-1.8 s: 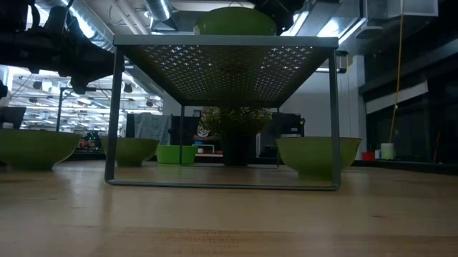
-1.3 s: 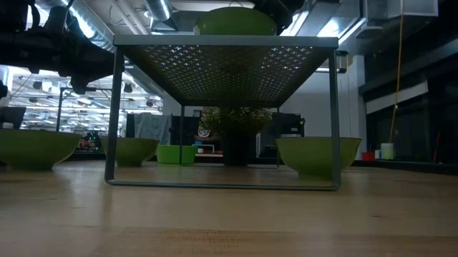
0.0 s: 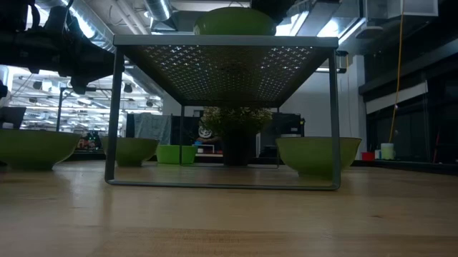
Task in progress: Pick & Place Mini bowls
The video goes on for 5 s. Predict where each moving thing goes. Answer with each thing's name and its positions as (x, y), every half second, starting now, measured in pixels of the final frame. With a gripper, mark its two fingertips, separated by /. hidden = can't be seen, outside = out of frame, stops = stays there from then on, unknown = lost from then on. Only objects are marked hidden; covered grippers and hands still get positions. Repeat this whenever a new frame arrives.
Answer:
robot's right gripper: (233, 46)/(233, 47) (224, 29)/(224, 29) (219, 52)/(219, 53) (220, 50)/(220, 50) (241, 53)/(241, 53) (265, 52)/(265, 52) (301, 76)/(301, 76) (314, 124)/(314, 124) (311, 138)/(315, 137) (317, 154)/(322, 152) (324, 158)/(324, 158)

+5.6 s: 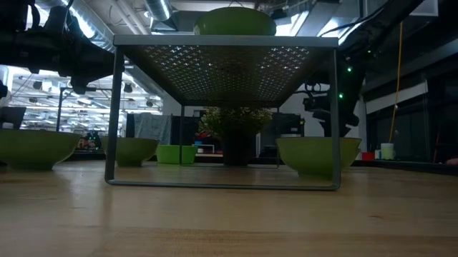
green mini bowl: (336, 154) (326, 134) (320, 89) (304, 33) hidden hidden hidden (250, 0) (250, 7) (250, 12) (248, 12)
robot's right gripper: (320, 155)/(321, 155) (312, 135)/(312, 135) (306, 80)/(306, 80) (296, 28)/(296, 29) outside outside outside outside (256, 5)/(255, 6) (256, 17)/(255, 17) (255, 22)/(254, 22)

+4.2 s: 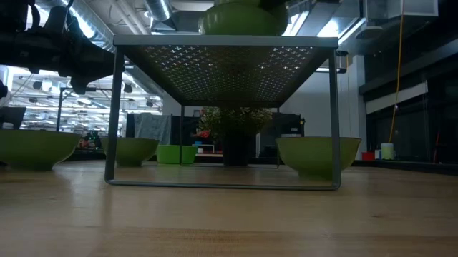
green mini bowl: (250, 12) (249, 12) (248, 12) (247, 11) (244, 10) (241, 9) (241, 10) (239, 13) (237, 16) stops
robot's right gripper: (256, 15)/(256, 15) (257, 19)/(256, 19) (255, 23)/(254, 23) (253, 29)/(252, 30) (253, 27)/(251, 28) outside/(245, 0) (251, 1)/(249, 2) (248, 13)/(242, 17) outside outside outside

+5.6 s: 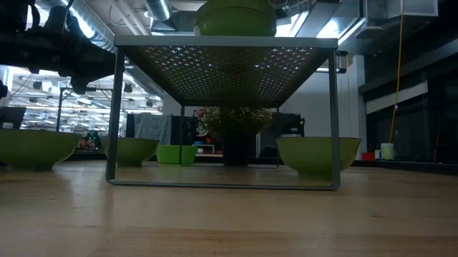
green mini bowl: (318, 156) (318, 156) (318, 156) (318, 156) (318, 156) (318, 156) (326, 155) (331, 135) (334, 110) (337, 88) (333, 57)
robot's right gripper: outside outside outside/(350, 4) (332, 85)/(338, 91) (330, 126)/(341, 135) (324, 148)/(334, 156) (329, 157)/(333, 159) (331, 151)/(332, 151) (336, 121)/(337, 121) (332, 87)/(332, 87) (329, 63)/(330, 64)

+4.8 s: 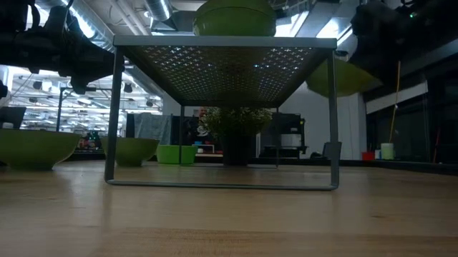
green mini bowl: (338, 76) (326, 27) hidden hidden hidden hidden (239, 6) (238, 7) (236, 9) stops
robot's right gripper: (333, 79)/(333, 80) (325, 40)/(325, 41) (315, 7)/(315, 8) outside outside (236, 23)/(237, 24) (237, 33)/(237, 35) (235, 31)/(236, 38) (232, 21)/(232, 27) outside (300, 4)/(293, 14)

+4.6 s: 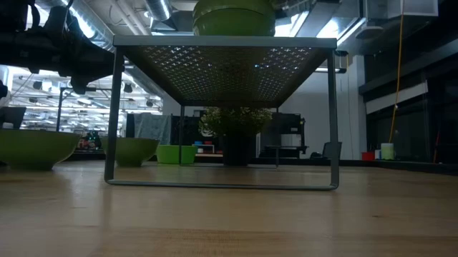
robot's right gripper: outside (310, 19)/(303, 29) (341, 42)/(330, 57) (361, 58)/(348, 72) (366, 15)/(351, 28) (378, 33)/(363, 42) (388, 55)/(373, 62) (387, 51)/(373, 58) stops

